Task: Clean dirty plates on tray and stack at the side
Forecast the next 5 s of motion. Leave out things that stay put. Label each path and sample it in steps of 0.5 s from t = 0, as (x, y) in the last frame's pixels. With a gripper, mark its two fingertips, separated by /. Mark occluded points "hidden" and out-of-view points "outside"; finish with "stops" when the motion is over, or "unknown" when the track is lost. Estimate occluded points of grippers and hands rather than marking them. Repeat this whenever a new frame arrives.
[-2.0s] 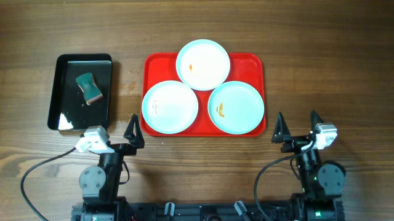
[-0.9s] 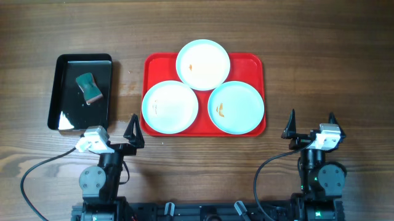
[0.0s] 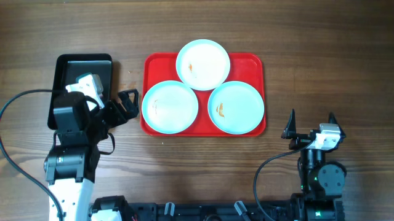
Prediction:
green sponge: (89, 88) (89, 88) (89, 88) (89, 88) (89, 88) (88, 89) (85, 88) (93, 85) (124, 92) (152, 100) (163, 106)
robot's left gripper: (108, 103)/(135, 94) (71, 95)/(100, 81) (50, 91)/(76, 72) (52, 93)/(75, 72) (82, 85)/(97, 73) (89, 85)/(89, 85) (80, 79)/(80, 79) (88, 89)/(88, 89) (122, 82)/(122, 82) (163, 101)/(163, 101) (173, 103)/(174, 103)
robot's right gripper: (294, 110)/(330, 113) (272, 120)/(285, 110) (207, 96)/(232, 83) (178, 98)/(204, 97) (180, 99)/(206, 100) (180, 100)/(206, 100) (183, 95)/(209, 95) (191, 99)/(203, 99) (194, 99)/(198, 99) (195, 103)/(196, 103) (194, 104)/(194, 104)

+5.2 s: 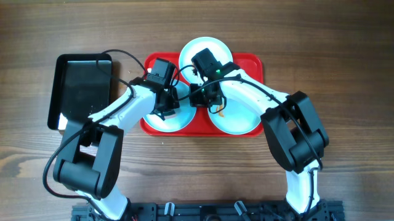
green sponge: (168, 109) (169, 107) (168, 105) (162, 105) (165, 108) (172, 111) (172, 104) (171, 106) (160, 104) (152, 106) (144, 104)
light blue plate with faint smear: (169, 106) (169, 106) (169, 106) (170, 106) (170, 106) (170, 105) (170, 105) (171, 105) (174, 99) (183, 89) (186, 89)
robot's left gripper: (167, 103)/(167, 103) (151, 102)/(151, 102) (174, 108)/(174, 108) (149, 97)/(149, 97) (170, 106)/(170, 106) (155, 106)/(155, 106) (172, 99)/(173, 99) (159, 98)/(160, 98) (156, 95)/(156, 95) (155, 101)/(155, 101) (146, 99)/(146, 99)
robot's right gripper: (195, 104)/(195, 104) (195, 104)/(195, 104) (195, 104)/(196, 104) (195, 104)/(196, 104) (195, 104)/(195, 104) (195, 104)/(196, 104) (195, 104)/(196, 104) (196, 104)/(196, 104) (197, 102)/(197, 102) (219, 81)/(220, 81) (214, 77)/(214, 77)

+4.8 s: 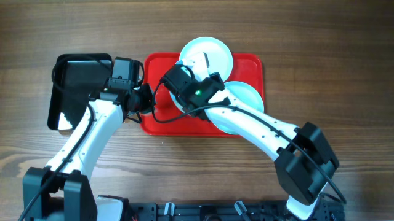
green sponge: (144, 104) (145, 104) (146, 104) (165, 106) (176, 105) hidden hidden hidden (171, 103) (171, 108) (167, 113)
light blue plate with faint smear: (188, 88) (183, 92) (178, 96) (167, 110) (169, 105) (170, 104) (170, 104) (171, 105) stops
robot's left gripper: (146, 99)/(146, 99) (146, 99)/(146, 99) (146, 99)/(146, 99) (167, 98)/(167, 98) (176, 100)/(176, 100) (169, 95)/(169, 95) (153, 109)/(153, 109) (185, 108)/(185, 108) (164, 98)/(167, 98) (161, 105)/(169, 104) (161, 108)/(171, 106)
robot's right gripper: (214, 80)/(214, 80) (214, 75)/(214, 75) (203, 83)/(203, 83) (191, 107)/(191, 107) (197, 102)/(197, 102) (197, 104)/(197, 104) stops

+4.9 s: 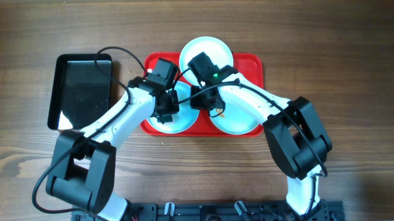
green sponge: (166, 113) (168, 114) (178, 112) (150, 109) (151, 106) (152, 108) (152, 108) (151, 106) (140, 107) (136, 107) (148, 101)
light blue plate with faint smear: (172, 107) (172, 107) (172, 107) (165, 107) (184, 100) (173, 107) (174, 105) (179, 97) (183, 86) (183, 81) (248, 52)
robot's left gripper: (160, 108)/(171, 106) (165, 108)/(168, 108) (177, 108)/(177, 108) (138, 108)/(138, 108) (148, 100)/(148, 100) (149, 102)/(149, 102) (149, 102)/(149, 102) (148, 100)/(148, 100) (134, 101)/(134, 101) (134, 101)/(134, 101) (138, 99)/(138, 99)
robot's right gripper: (199, 106)/(199, 106) (199, 106)/(199, 106) (199, 106)/(199, 106) (193, 108)/(193, 108) (215, 75)/(216, 74) (198, 93)/(207, 90) (190, 101)/(198, 97) (198, 87)/(198, 87) (206, 72)/(206, 72) (198, 71)/(198, 71) (268, 47)/(268, 47)

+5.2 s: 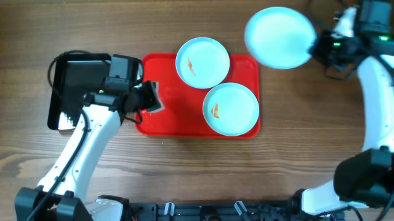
green sponge: (153, 99) (160, 103) (160, 103) (160, 103) (160, 103) (159, 97) (161, 99) (172, 100) (172, 101) (172, 101) (175, 97)
light blue plate with faint smear: (280, 37) (311, 64) (312, 69) (312, 72) stops
light blue plate with small orange stain: (203, 63) (203, 63) (203, 63) (201, 63) (196, 67) (174, 90) (171, 97) (170, 97) (171, 97) (171, 97) (168, 91)
robot's left gripper: (150, 96)/(150, 96) (158, 100)/(158, 100) (158, 99)/(158, 99) (157, 101)/(157, 101) (157, 101)/(157, 101) (157, 94)/(157, 94) (164, 98)/(164, 98) (171, 96)/(171, 96) (169, 96)/(169, 96) (169, 97)/(169, 97) (176, 92)/(176, 92)
robot's right gripper: (312, 49)/(312, 49) (335, 79)/(336, 79) (251, 45)/(267, 51) (222, 58)/(236, 59) (224, 66)/(224, 66) (196, 93)/(196, 93) (198, 98)/(198, 98) (192, 100)/(199, 101) (185, 77)/(200, 76) (191, 84)/(194, 83) (192, 85)/(192, 85)

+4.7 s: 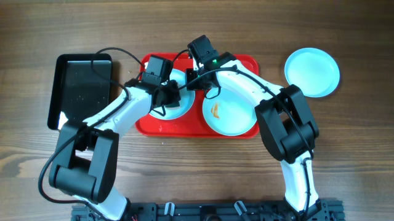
green sponge: (172, 99) (177, 96) (167, 93) (165, 89) (162, 85) (154, 88) (147, 91) (146, 91) (151, 94) (157, 97) (160, 99)
light blue plate with small orange stain: (169, 94) (168, 88) (168, 86) (167, 87) (166, 89) (165, 90) (165, 91) (174, 75) (188, 61) (201, 56) (206, 55)
robot's left gripper: (171, 94)/(171, 94) (176, 93)/(176, 93) (162, 87)/(162, 87) (141, 78)/(141, 78) (170, 75)/(170, 75) (148, 82)/(148, 82) (138, 96)/(138, 96) (143, 85)/(143, 85) (143, 95)/(143, 95) (156, 97)/(156, 97) (156, 96)/(157, 96)
robot's right gripper: (191, 84)/(192, 84) (192, 85)/(192, 85) (192, 84)/(192, 84) (191, 85)/(191, 85) (191, 85)/(192, 85) (190, 85)/(191, 85) (190, 85)/(190, 85) (194, 83)/(194, 83) (230, 49)/(230, 49) (218, 36)/(218, 36) (217, 35)/(217, 35)

